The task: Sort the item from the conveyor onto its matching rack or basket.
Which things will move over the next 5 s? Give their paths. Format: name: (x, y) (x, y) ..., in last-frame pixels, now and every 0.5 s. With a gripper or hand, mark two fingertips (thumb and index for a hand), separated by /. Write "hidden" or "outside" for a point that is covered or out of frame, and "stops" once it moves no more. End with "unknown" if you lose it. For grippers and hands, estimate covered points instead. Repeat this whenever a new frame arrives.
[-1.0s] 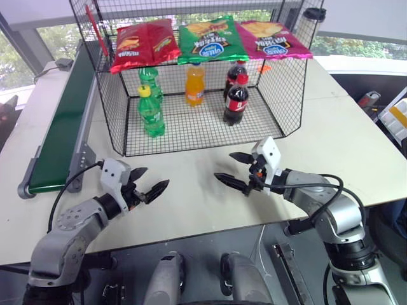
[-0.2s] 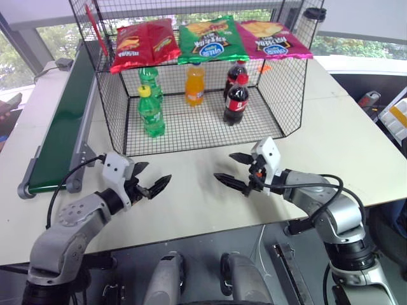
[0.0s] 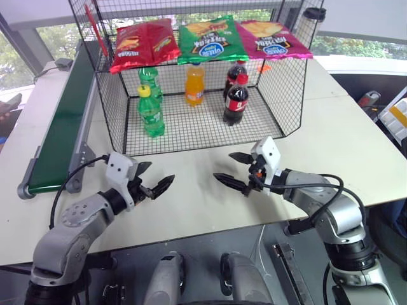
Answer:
orange soda bottle with blue cap: hidden hidden (45, 37) (75, 46) (66, 62) (59, 79) (45, 103) (32, 134) (41, 142) (88, 142) (148, 150)
left gripper: (152, 163)/(175, 175) (152, 163)/(175, 176) (152, 164)/(175, 177) (150, 163)/(173, 177) (105, 148)/(132, 157) (42, 147)/(74, 146) (39, 156)/(72, 154) (34, 151)/(67, 149) (50, 150)/(83, 148) (98, 150)/(123, 155) (157, 157)/(173, 171)
right gripper: (228, 154)/(213, 174) (227, 155)/(213, 175) (226, 156)/(211, 177) (226, 157)/(211, 177) (214, 151)/(203, 179) (203, 151)/(195, 184) (205, 153)/(197, 185) (207, 154)/(198, 185) (207, 154)/(198, 184) (205, 149)/(196, 179) (204, 142)/(192, 172)
human hand: outside outside (37, 13)/(49, 24) (63, 15)/(76, 27) outside outside outside outside outside outside outside

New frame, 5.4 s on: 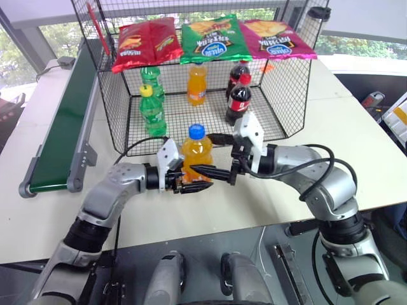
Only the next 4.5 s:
orange soda bottle with blue cap: (196, 157) (200, 156) (201, 157) (204, 153) (206, 130) (200, 115) (201, 108) (201, 109) (201, 111) (201, 112)
left gripper: (205, 163)/(213, 184) (208, 162)/(216, 183) (207, 160)/(217, 183) (176, 153)/(189, 175) (160, 139)/(179, 156) (153, 136)/(176, 151) (152, 135)/(177, 149) (152, 139)/(176, 152) (152, 143)/(176, 155) (152, 147)/(176, 159)
right gripper: (202, 136)/(189, 166) (201, 134)/(187, 161) (200, 135)/(187, 158) (203, 131)/(190, 153) (210, 109)/(193, 125) (207, 95)/(188, 108) (209, 89)/(189, 101) (213, 101)/(194, 116) (218, 119)/(200, 136) (222, 136)/(205, 156)

